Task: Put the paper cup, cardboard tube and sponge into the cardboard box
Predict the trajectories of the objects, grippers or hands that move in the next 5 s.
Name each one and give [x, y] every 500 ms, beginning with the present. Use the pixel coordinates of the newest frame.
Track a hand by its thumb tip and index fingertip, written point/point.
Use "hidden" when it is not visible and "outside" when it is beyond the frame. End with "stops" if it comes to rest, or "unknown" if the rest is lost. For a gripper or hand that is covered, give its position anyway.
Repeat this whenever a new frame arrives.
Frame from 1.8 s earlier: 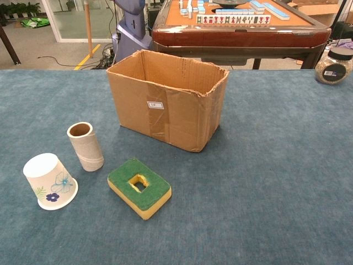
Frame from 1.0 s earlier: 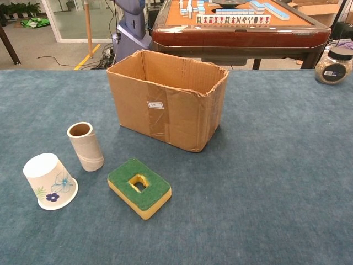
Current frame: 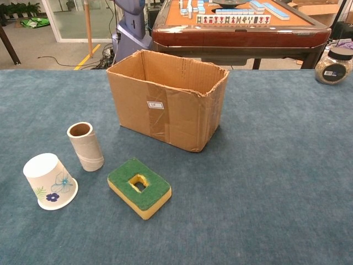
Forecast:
white paper cup with flower print: [51, 182] [51, 182] [51, 182] [51, 182] [51, 182] [51, 182] [45, 183] [29, 160] [15, 100] [50, 51] [94, 31]
five-fingered robot hand: outside [0, 182]/[31, 135] [6, 191]/[40, 144] [22, 190]/[55, 144] [28, 193]/[55, 154] [37, 192]/[62, 157] [40, 190]/[53, 162] [25, 166]/[33, 141] [9, 103]/[15, 79] [47, 50]/[50, 30] [93, 29]/[95, 10]

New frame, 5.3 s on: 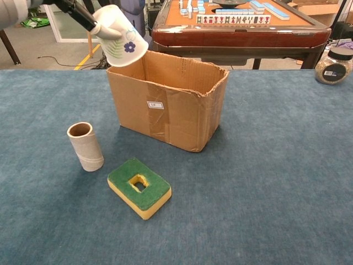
white paper cup with flower print: [120, 36] [140, 56] [142, 89] [142, 93] stops
five-fingered robot hand: [121, 36]/[121, 15] [140, 52]/[141, 28] [133, 73]/[142, 30] [99, 78]/[115, 26] [51, 90]/[72, 43] [23, 117]/[35, 89] [39, 136]/[47, 111] [50, 142]/[59, 116] [61, 148]/[71, 122] [69, 154]/[78, 129] [71, 158]/[79, 133]

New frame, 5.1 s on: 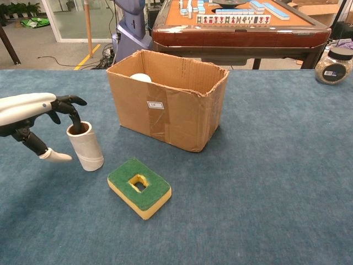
cardboard tube: [85, 146] [83, 147] [74, 150] [58, 128] [44, 89] [53, 43] [89, 39] [126, 44] [158, 68] [176, 86] [178, 89]
five-fingered robot hand: [71, 158]/[79, 134] [72, 152]/[74, 138] [69, 146]/[68, 139] [57, 121]/[54, 113] [46, 78]/[41, 70] [58, 25]/[52, 18] [96, 20]/[89, 15] [134, 26]/[128, 21] [152, 48]/[147, 15] [128, 64]/[132, 5] [85, 85]/[101, 29]

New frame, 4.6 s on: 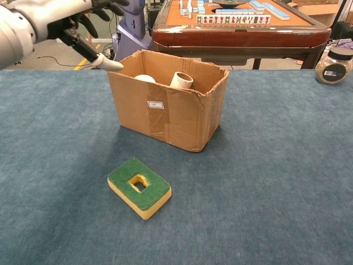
five-fingered robot hand: [122, 67]/[128, 4] [75, 90]/[94, 35] [38, 145]/[75, 83] [31, 184]/[64, 139] [58, 195]/[87, 155] [79, 198]/[121, 136] [93, 202]/[137, 156] [99, 208]/[144, 170] [100, 209]/[149, 170] [103, 209]/[151, 173] [106, 208]/[151, 176]

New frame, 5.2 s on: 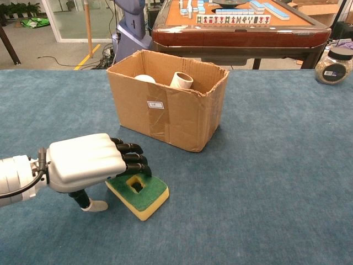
green and yellow sponge: [137, 190] [128, 195] [119, 198] [93, 168] [67, 104] [79, 63] [117, 49] [134, 61] [138, 69] stops
five-fingered robot hand: [107, 206]/[150, 176] [112, 206]/[138, 182] [106, 209]/[127, 183] [83, 180]/[101, 152] [59, 117]/[71, 89] [73, 76]/[81, 49] [111, 62]/[118, 35] [122, 67]/[142, 21] [112, 75]/[138, 15] [53, 91]/[79, 35] [0, 105]/[23, 59]

